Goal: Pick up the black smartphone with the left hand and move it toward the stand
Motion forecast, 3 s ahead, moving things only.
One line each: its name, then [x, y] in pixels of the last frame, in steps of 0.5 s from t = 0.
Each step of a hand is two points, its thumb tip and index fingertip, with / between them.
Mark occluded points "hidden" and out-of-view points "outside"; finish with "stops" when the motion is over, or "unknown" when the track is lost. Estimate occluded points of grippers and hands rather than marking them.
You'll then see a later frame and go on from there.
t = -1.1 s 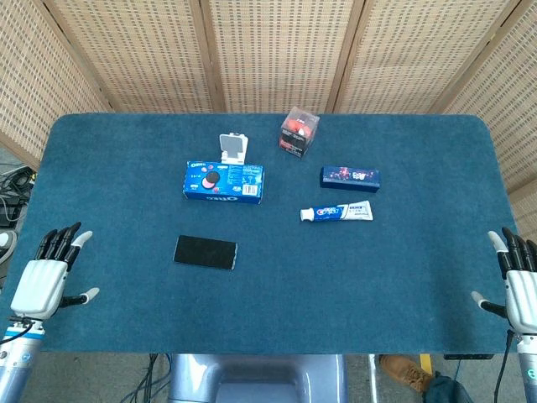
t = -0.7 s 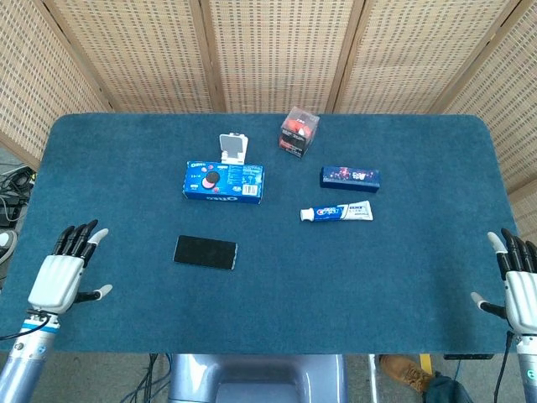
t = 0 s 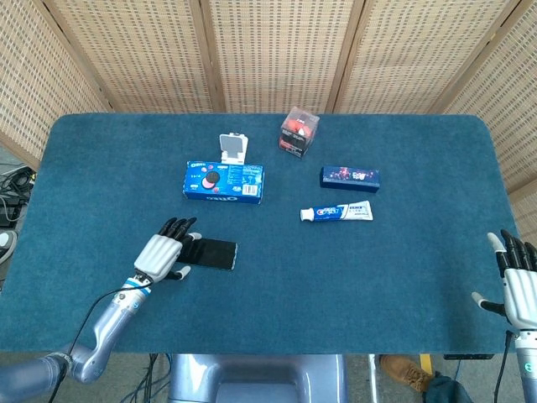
black smartphone: [206, 253] [206, 253] [206, 253] [207, 249] [208, 238] [210, 229] [217, 223]
left robot hand: [189, 268]/[201, 235] [197, 269]/[209, 237] [201, 267]/[213, 238] [202, 261]/[213, 237] [203, 244]/[214, 228] [210, 229]/[222, 206] [211, 228]/[222, 179]

